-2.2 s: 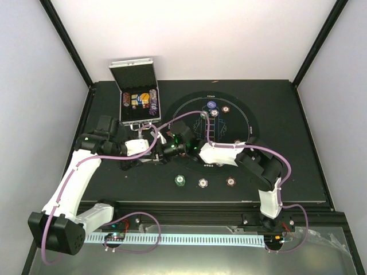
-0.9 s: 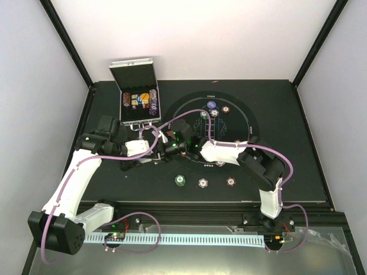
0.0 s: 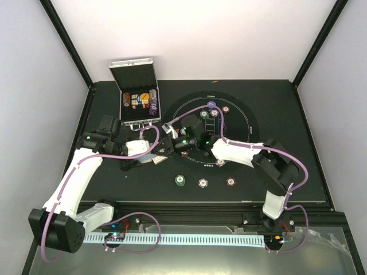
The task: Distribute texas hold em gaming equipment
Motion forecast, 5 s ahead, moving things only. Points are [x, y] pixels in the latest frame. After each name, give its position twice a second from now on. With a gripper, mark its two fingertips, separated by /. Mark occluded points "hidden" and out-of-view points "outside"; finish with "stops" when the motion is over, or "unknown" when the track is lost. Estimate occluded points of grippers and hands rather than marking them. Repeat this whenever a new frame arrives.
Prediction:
blue-backed playing card: [146, 154] [147, 153] [162, 141] [175, 126] [172, 122] [174, 125] stops
right gripper: [153, 151]/[154, 154] [156, 151]/[157, 154] [171, 140]/[171, 142] [183, 126]/[184, 128] [180, 120]/[181, 122] [186, 117]/[188, 124] [161, 142]/[162, 150] [149, 151]/[151, 158] [148, 152]/[150, 159] [149, 153]/[150, 158] [151, 151]/[152, 155]

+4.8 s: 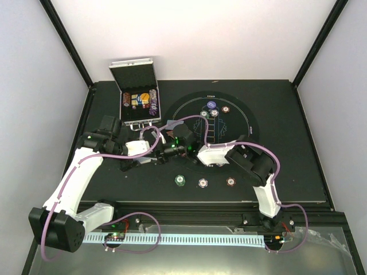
blue-backed playing card: [146, 155] [152, 150] [159, 146] [174, 129] [198, 103] [208, 100] [208, 103] stops
right gripper: [150, 153]/[150, 156] [154, 148]/[155, 151] [159, 144]/[159, 146] [172, 127]/[172, 129] [196, 101]/[197, 103] [208, 97]/[210, 100] [215, 96]/[219, 101] [193, 119]/[196, 126] [163, 144]/[166, 151] [150, 151]/[153, 158] [151, 152]/[153, 156]

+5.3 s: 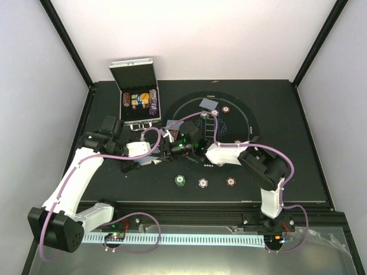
blue-backed playing card: [149, 154] [155, 151] [162, 150] [174, 150] [202, 152] [213, 153] [212, 153] [213, 154] [213, 154] hidden hidden
right gripper: [152, 152]/[153, 155] [156, 149]/[156, 151] [160, 147]/[161, 149] [172, 146]/[173, 148] [200, 148]/[201, 150] [212, 149]/[212, 151] [217, 143]/[218, 148] [202, 141]/[204, 148] [161, 149]/[164, 156] [152, 152]/[154, 158] [155, 151]/[155, 154]

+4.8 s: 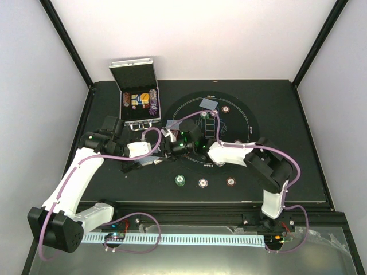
blue-backed playing card: [150, 154] [154, 152] [164, 147] [175, 131] [175, 126] stops
right gripper: [154, 152]/[155, 155] [156, 151]/[157, 153] [165, 144]/[166, 146] [176, 128]/[177, 129] [175, 121]/[176, 123] [182, 117]/[184, 122] [182, 123]/[185, 129] [159, 146]/[163, 152] [151, 153]/[153, 160] [150, 153]/[152, 159] [154, 152]/[155, 154]

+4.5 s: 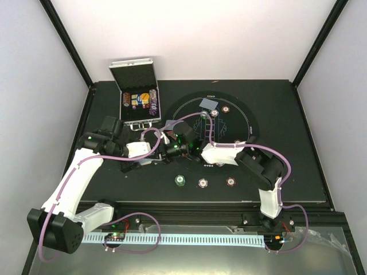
blue-backed playing card: [145, 156] [148, 154] [149, 154] [149, 154] [149, 154] [149, 154] [161, 145] [182, 125] [206, 102] stops
right gripper: [150, 154]/[151, 159] [155, 152]/[155, 154] [158, 150]/[158, 152] [158, 149]/[159, 152] [158, 148]/[159, 151] [156, 151]/[156, 153] [167, 142]/[167, 145] [186, 122]/[187, 124] [207, 99]/[209, 101] [196, 115]/[197, 118] [182, 132]/[184, 138]

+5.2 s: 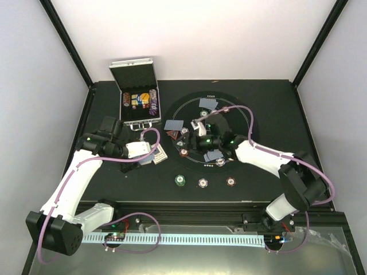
right gripper: [175, 141]/[178, 148] [153, 152]/[155, 158] [151, 153]/[152, 159] [150, 154]/[152, 159] [153, 154]/[153, 157] [153, 155]/[154, 157] [155, 154]/[155, 157] [152, 153]/[152, 158] [148, 154]/[148, 160] [147, 156]/[147, 160] [147, 161]/[147, 164]

